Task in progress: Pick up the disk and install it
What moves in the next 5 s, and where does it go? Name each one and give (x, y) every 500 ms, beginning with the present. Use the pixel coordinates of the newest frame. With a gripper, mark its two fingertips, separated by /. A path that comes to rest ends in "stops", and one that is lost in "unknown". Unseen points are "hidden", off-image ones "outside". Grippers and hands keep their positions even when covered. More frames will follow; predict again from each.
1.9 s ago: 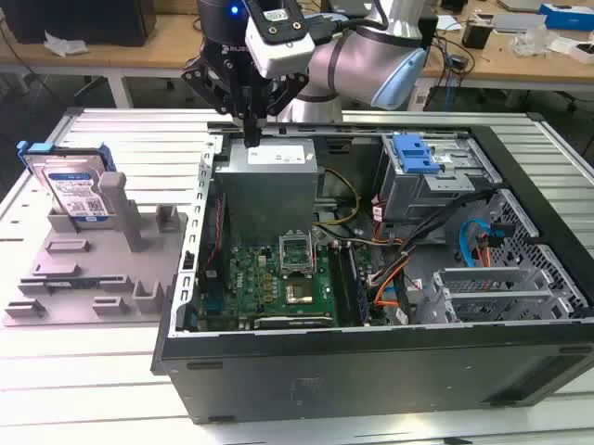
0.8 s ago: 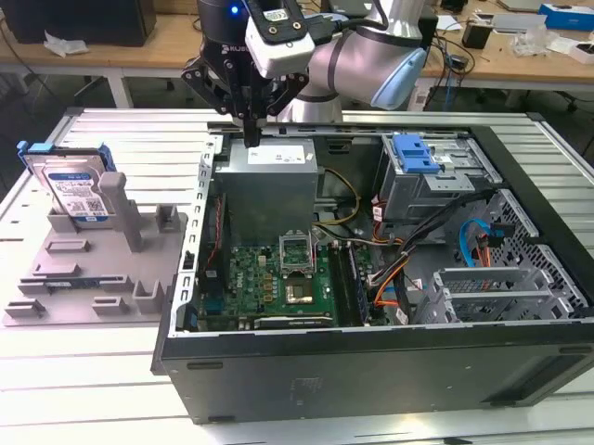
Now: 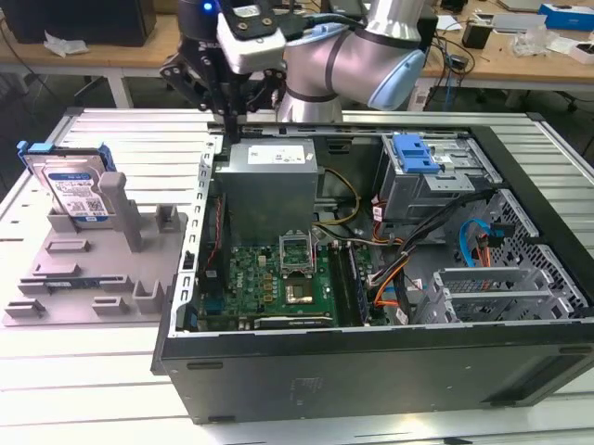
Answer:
gripper: (226, 143)/(226, 143) (197, 138)/(196, 138) (181, 135)/(181, 135) (164, 132)/(163, 132) (148, 129)/(148, 129) (132, 126)/(131, 126) (116, 124)/(115, 124) (94, 122)/(93, 122) (76, 120)/(75, 120) (67, 118)/(66, 118) (67, 118)/(66, 118)

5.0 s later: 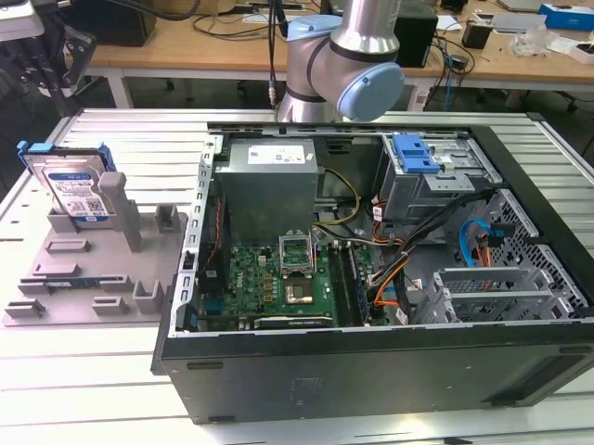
gripper: (67, 118)/(66, 118) (67, 118)/(66, 118) (67, 118)/(66, 118) (67, 118)/(66, 118) (66, 119)/(65, 119) (65, 119)/(65, 119) (65, 120)/(64, 120) (72, 119)/(56, 124) (78, 117)/(47, 126) stops

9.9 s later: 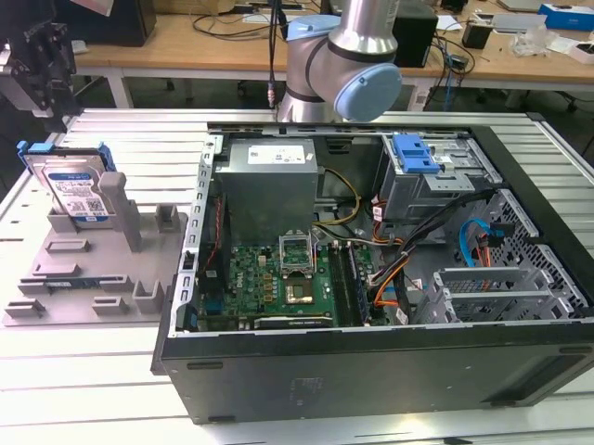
gripper: (66, 120)/(54, 137) (59, 121)/(46, 138) (52, 122)/(39, 139) (48, 124)/(35, 141) (44, 127)/(30, 144) (44, 129)/(31, 145) (45, 131)/(32, 148) (45, 132)/(32, 149) (45, 134)/(32, 151) (44, 136)/(31, 153) (45, 139)/(32, 156)

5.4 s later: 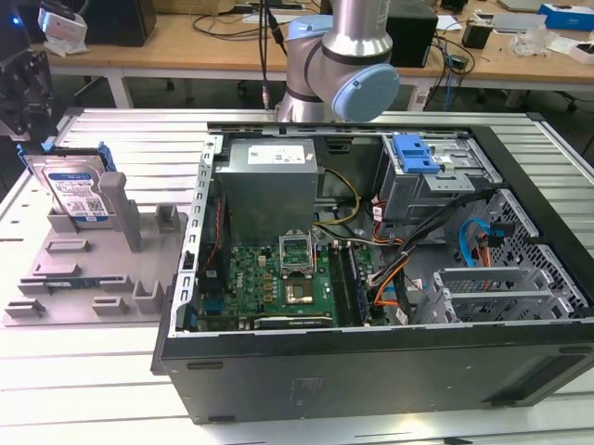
gripper: (46, 142)/(33, 159) (47, 144)/(34, 161) (48, 147)/(35, 164) (49, 149)/(36, 166) (49, 151)/(37, 169) stops

